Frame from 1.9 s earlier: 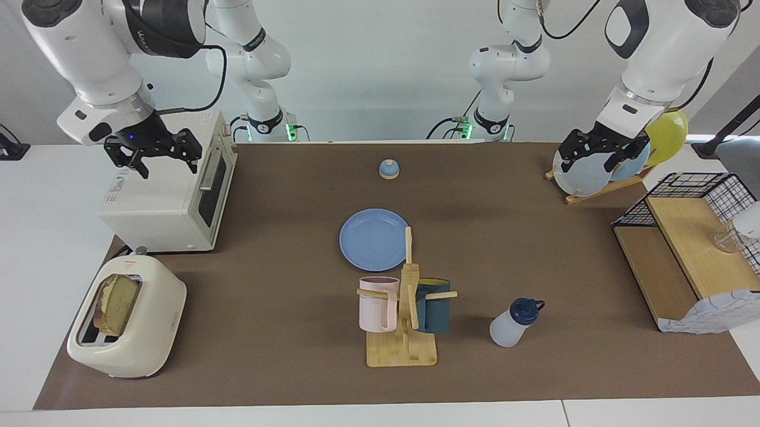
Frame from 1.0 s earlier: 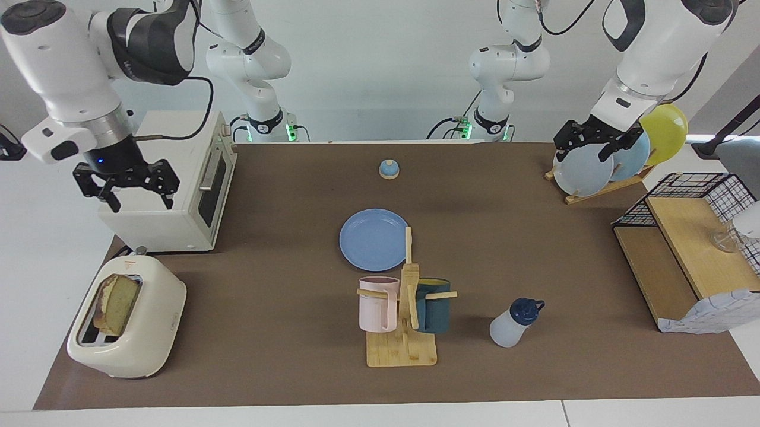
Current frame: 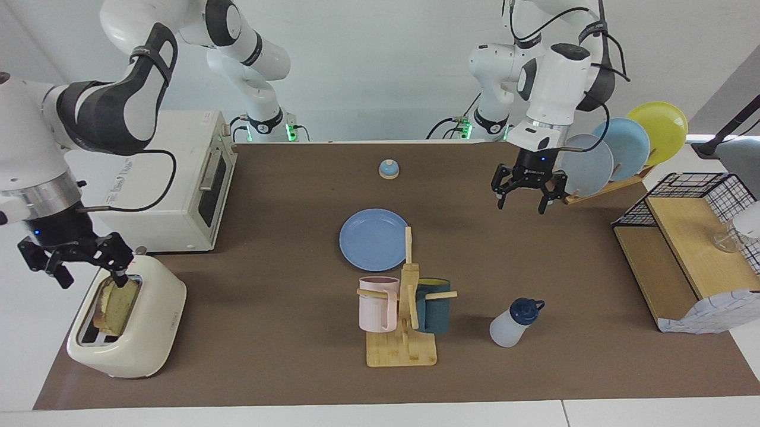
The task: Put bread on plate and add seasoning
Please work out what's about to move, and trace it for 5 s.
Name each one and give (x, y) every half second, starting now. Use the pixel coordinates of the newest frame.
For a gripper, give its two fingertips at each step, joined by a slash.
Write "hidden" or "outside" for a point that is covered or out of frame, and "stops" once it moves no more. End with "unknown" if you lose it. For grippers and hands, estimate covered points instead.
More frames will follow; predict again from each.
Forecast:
slice of bread: (115, 306) (115, 306) (115, 305) (115, 300) (121, 271) (166, 244) (243, 234) (348, 228) (379, 226) (375, 232) (369, 233)
seasoning bottle with blue cap: (513, 324) (513, 324) (513, 324) (513, 324) (513, 324) (513, 324) (513, 324) (514, 324) (519, 324) (532, 326) (538, 319)
robot's left gripper: (504, 207)/(542, 211) (488, 231)/(523, 235) (475, 258)/(508, 262) (478, 295)/(512, 295) (494, 322)/(530, 320) (497, 329)/(533, 327) (497, 332)/(533, 330) (496, 332)/(531, 330) (504, 336)/(525, 335) (524, 338)/(542, 336) (525, 332)/(544, 331)
robot's right gripper: (70, 285)/(121, 284) (79, 295)/(129, 294) (99, 294)/(133, 293) (110, 284)/(115, 284) (108, 255)/(112, 255) (155, 232)/(159, 231) (234, 222)/(238, 221) (351, 216)/(355, 215) (376, 213)/(378, 212) (371, 220)/(373, 219) (360, 220)/(362, 219)

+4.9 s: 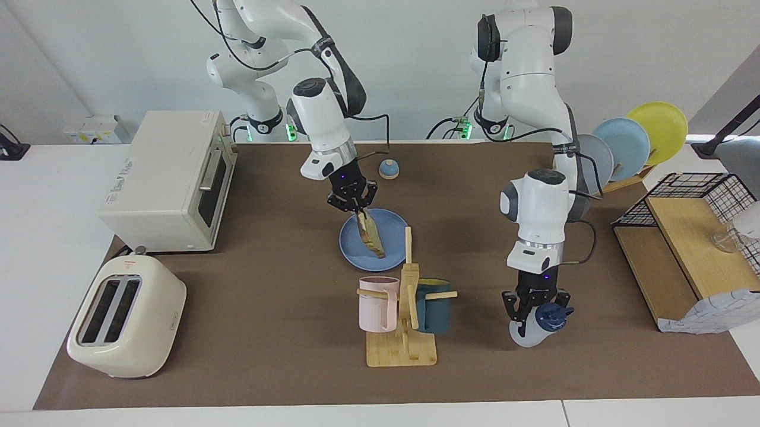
seasoning bottle with blue cap: (538, 325) (539, 299) (530, 233) (517, 192) (490, 171) (481, 161) (480, 160) (480, 159) (480, 159) (480, 159) (473, 157)
robot's left gripper: (524, 335)/(543, 334) (523, 306)/(543, 308) (517, 236)/(536, 246) (512, 193)/(522, 207) (488, 174)/(493, 188) (479, 164)/(484, 177) (477, 163)/(482, 177) (478, 163)/(483, 176) (478, 163)/(483, 176) (477, 163)/(483, 176) (469, 160)/(474, 173)
robot's right gripper: (362, 220)/(365, 219) (353, 221)/(355, 220) (347, 223)/(350, 222) (346, 225)/(349, 225) (350, 224)/(352, 224) (352, 223)/(358, 221) (342, 223)/(370, 216) (338, 233)/(369, 224) (336, 228)/(370, 218) (381, 169)/(417, 158) (424, 135)/(449, 125)

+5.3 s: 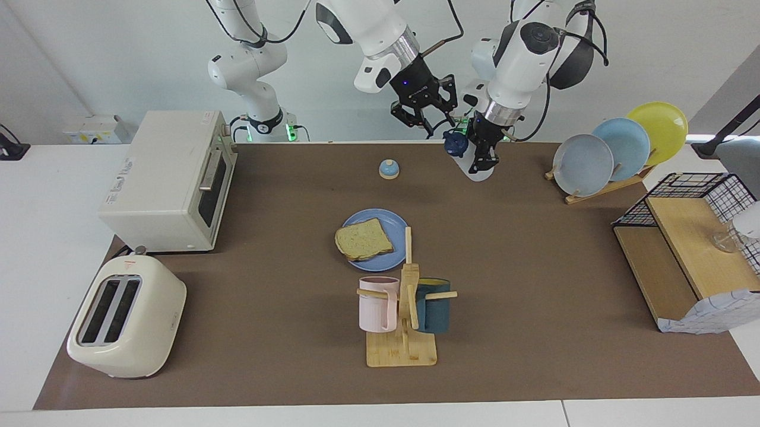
seasoning bottle with blue cap: (469, 155) (469, 155) (469, 155) (469, 155) (470, 156) (471, 158) (470, 158) (470, 158) (473, 163) (460, 179) (434, 201)
robot's left gripper: (467, 159)/(473, 172) (467, 159)/(473, 173) (467, 160)/(473, 173) (467, 160)/(472, 173) (468, 160)/(473, 173) (468, 161)/(473, 174) (467, 161)/(473, 174) (467, 161)/(473, 174) (480, 166)/(486, 178) (463, 187)/(469, 198) (443, 202)/(447, 213)
robot's right gripper: (433, 134)/(453, 125) (434, 137)/(452, 130) (434, 138)/(450, 131) (440, 137)/(453, 131) (445, 135)/(447, 134) (446, 136)/(448, 135) (442, 143)/(444, 142) (410, 161)/(428, 158) (312, 187)/(347, 185) (178, 172)/(222, 175) (169, 163)/(214, 163)

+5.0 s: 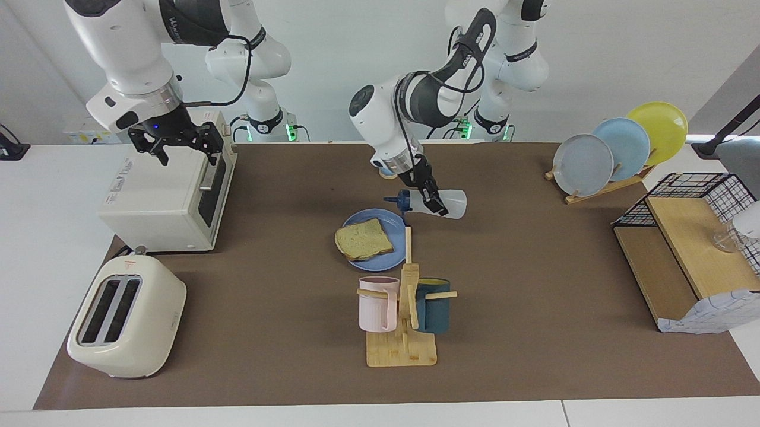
seasoning bottle with blue cap: (432, 203) (429, 205) (434, 207) (431, 213) (424, 218) (423, 225) (421, 224) (420, 222) (426, 229) (416, 216) (439, 217)
robot's left gripper: (441, 203)/(445, 214) (440, 206)/(443, 217) (446, 205)/(447, 216) (449, 211)/(449, 221) (432, 210)/(427, 219) (453, 231)/(448, 241) (422, 214)/(414, 222) (444, 228)/(438, 237) (436, 228)/(429, 237) (428, 214)/(427, 221) (443, 222)/(452, 228)

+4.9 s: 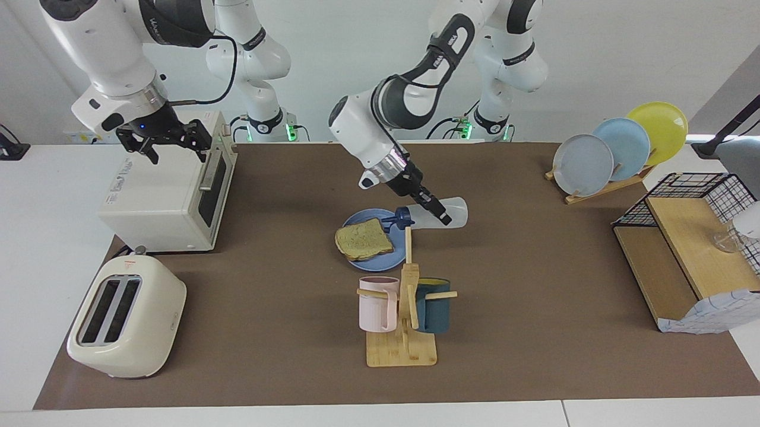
seasoning bottle with blue cap: (432, 215) (462, 232) (488, 258) (511, 284) (520, 309) (527, 313) stops
robot's left gripper: (441, 217)/(449, 223) (459, 234)/(476, 239) (486, 266)/(506, 269) (500, 296)/(519, 299) (512, 321)/(531, 325) (518, 324)/(535, 328) (509, 318)/(547, 325) (506, 310)/(544, 317) (484, 272)/(520, 281) (448, 265)/(483, 272) (447, 264)/(484, 266)

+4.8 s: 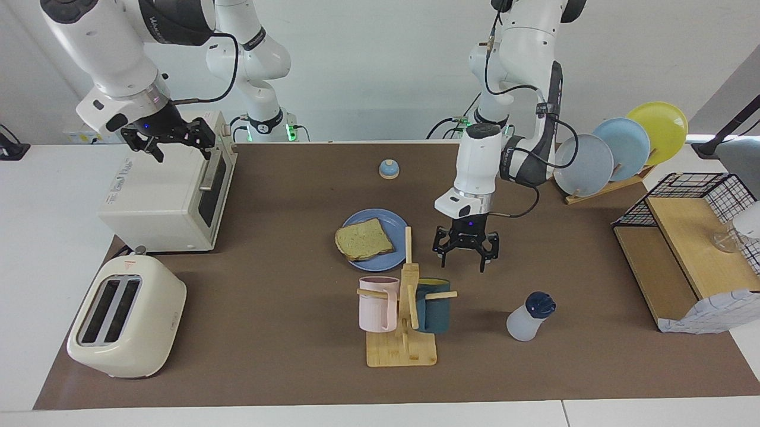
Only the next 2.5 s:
robot's left gripper: (445, 267)/(481, 271) (468, 239)/(507, 245) (551, 194)/(594, 204) (585, 182)/(629, 189) (596, 170)/(638, 171) (582, 146)/(621, 147)

